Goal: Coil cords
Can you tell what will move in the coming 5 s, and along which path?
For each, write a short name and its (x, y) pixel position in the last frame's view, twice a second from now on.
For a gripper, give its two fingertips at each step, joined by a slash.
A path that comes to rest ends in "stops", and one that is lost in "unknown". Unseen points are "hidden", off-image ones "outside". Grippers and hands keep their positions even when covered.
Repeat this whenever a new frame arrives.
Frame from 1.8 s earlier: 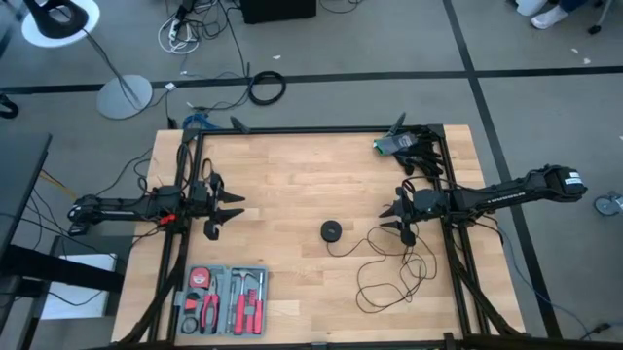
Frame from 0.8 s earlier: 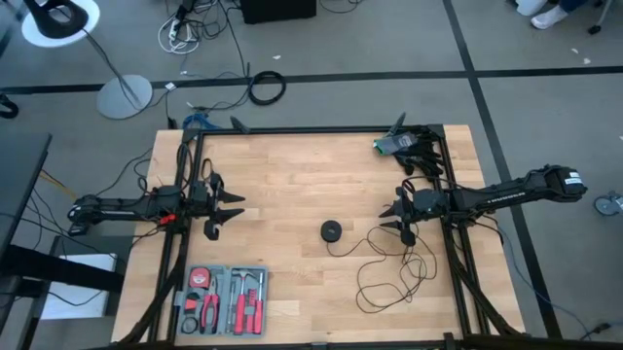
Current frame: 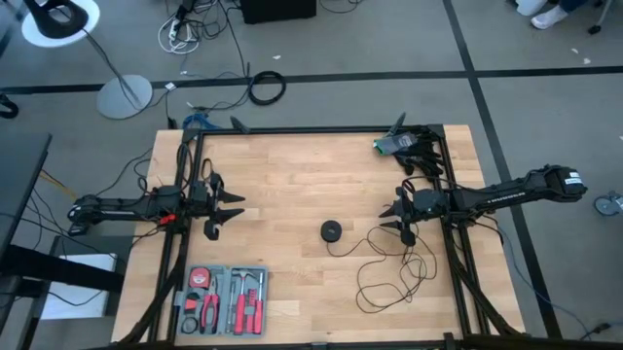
black round spool: (331, 231) (331, 231) (331, 231) (331, 231) (331, 231) (331, 231) (327, 236) (322, 242) (322, 242) (322, 242) (319, 216)
robot's right gripper: (380, 224)/(379, 217) (374, 217)/(376, 214) (373, 215)/(375, 212) (370, 204)/(371, 199) (349, 204)/(351, 199) (336, 220)/(338, 216) (331, 231)/(331, 230) (331, 211)/(331, 211) (342, 223)/(342, 223) (336, 249)/(336, 248) (318, 227)/(318, 227)

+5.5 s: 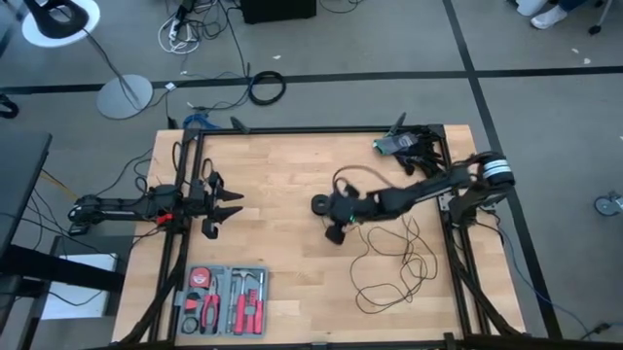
black round spool: (321, 205) (320, 204) (315, 207) (309, 210) (302, 211) (307, 187) stops
robot's left gripper: (243, 197)/(242, 208) (243, 197)/(242, 208) (243, 197)/(242, 208) (243, 197)/(242, 208) (243, 197)/(242, 208) (243, 197)/(242, 208) (243, 197)/(242, 208) (243, 197)/(242, 208) (241, 195)/(241, 205) (224, 156)/(228, 166) (261, 167)/(268, 177)
robot's right gripper: (325, 212)/(326, 211) (329, 207)/(334, 202) (320, 206)/(327, 200) (314, 209)/(319, 206) (305, 208)/(306, 208) (309, 185)/(309, 185) (313, 195)/(313, 195) (312, 193)/(312, 192) (312, 193)/(312, 193) (311, 192)/(311, 191) (310, 188)/(310, 188)

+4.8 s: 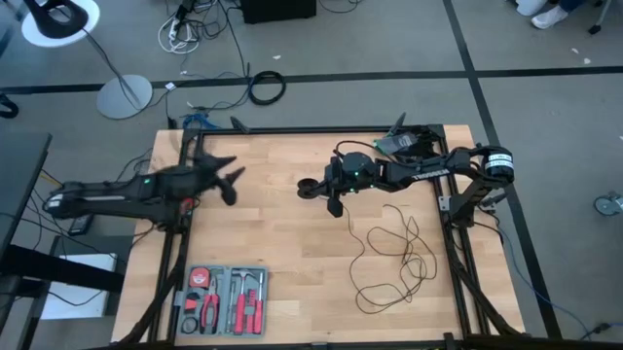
black round spool: (308, 189) (307, 190) (305, 188) (303, 187) (302, 186) (302, 186) (303, 187) (301, 186) (284, 187) (275, 186) (274, 185)
robot's left gripper: (240, 160)/(248, 170) (280, 176)/(285, 186) (285, 177)/(288, 187) (288, 179)/(289, 190) (295, 181)/(296, 191) (297, 181)/(298, 187) (297, 185)/(297, 185) (296, 183)/(296, 183) (278, 184)/(278, 184) (270, 184)/(270, 184) (268, 183)/(268, 183)
robot's right gripper: (311, 190)/(311, 190) (311, 191)/(311, 191) (310, 195)/(310, 195) (306, 188)/(306, 188) (306, 188)/(306, 188) (306, 188)/(306, 188) (306, 189)/(306, 189) (308, 185)/(308, 182) (327, 186)/(327, 181) (326, 205)/(327, 202) (312, 205)/(312, 203)

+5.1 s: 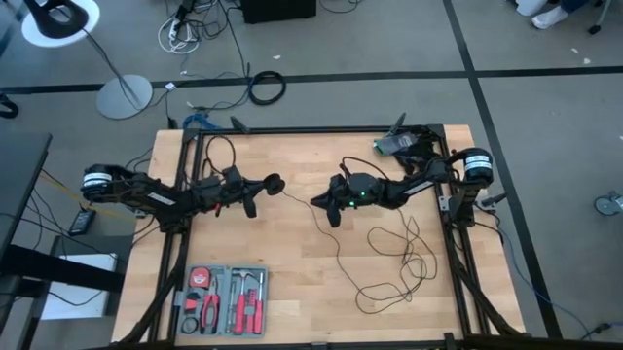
robot's right gripper: (310, 201)/(311, 200) (308, 194)/(308, 194) (303, 189)/(304, 189) (305, 195)/(309, 188) (299, 203)/(304, 196) (305, 206)/(308, 200) (309, 204)/(311, 200) (301, 196)/(303, 193) (308, 188)/(308, 188) (292, 166)/(292, 166) (265, 191)/(265, 191)

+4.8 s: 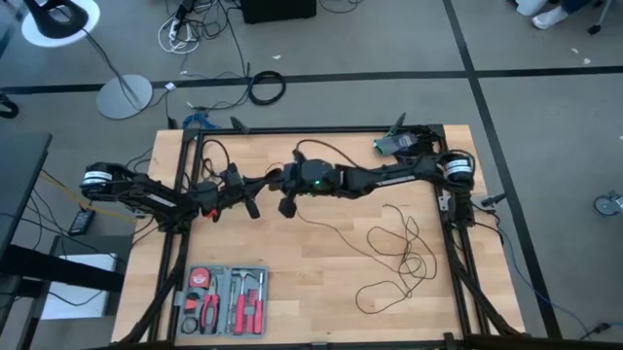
black round spool: (275, 180) (274, 179) (272, 177) (272, 177) (272, 178) (276, 179) (288, 178) (294, 178) (294, 180) (292, 176) (290, 173)
robot's left gripper: (269, 178)/(269, 178) (268, 174)/(268, 174) (264, 176)/(264, 176) (265, 177)/(265, 177) (265, 178)/(265, 178) (268, 179)/(268, 179) (282, 175)/(282, 175) (287, 178)/(287, 178) (286, 179)/(286, 179) (284, 173)/(284, 173) (283, 172)/(283, 172)
robot's right gripper: (267, 182)/(267, 182) (272, 192)/(272, 192) (282, 198)/(282, 197) (291, 203)/(292, 202) (293, 208)/(293, 206) (300, 204)/(301, 203) (318, 202)/(319, 201) (321, 187)/(321, 187) (306, 172)/(306, 172) (283, 190)/(283, 190) (291, 200)/(291, 198)

